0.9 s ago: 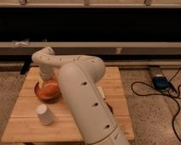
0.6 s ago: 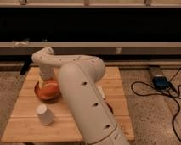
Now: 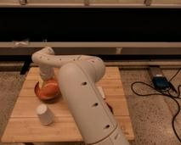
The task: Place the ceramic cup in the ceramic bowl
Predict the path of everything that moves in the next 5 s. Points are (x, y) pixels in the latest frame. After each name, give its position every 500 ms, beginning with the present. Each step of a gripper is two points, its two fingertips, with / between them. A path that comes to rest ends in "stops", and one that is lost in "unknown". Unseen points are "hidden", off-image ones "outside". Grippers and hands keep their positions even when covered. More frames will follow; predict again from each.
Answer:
robot's right gripper: (42, 90)/(56, 81) (42, 90)/(56, 81) (42, 90)/(56, 81) (42, 90)/(56, 81) (42, 90)/(56, 80) (37, 91)/(52, 80) (30, 105)/(46, 90) (29, 118)/(46, 101) (31, 121)/(49, 104) (33, 121)/(50, 105) (37, 118)/(47, 108)

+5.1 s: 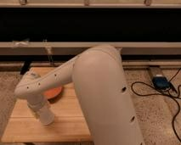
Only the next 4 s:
white ceramic cup: (46, 114) (45, 111) (47, 103) (49, 91) (48, 87) (48, 83) (47, 81) (50, 86) (49, 86)
robot's right gripper: (38, 117)/(46, 110) (42, 111)/(43, 110) (42, 101)/(43, 100) (45, 90)/(46, 89) (45, 81)/(47, 79) (39, 82)/(49, 73) (38, 85)/(52, 72) (39, 85)/(52, 73) (40, 86)/(53, 74)

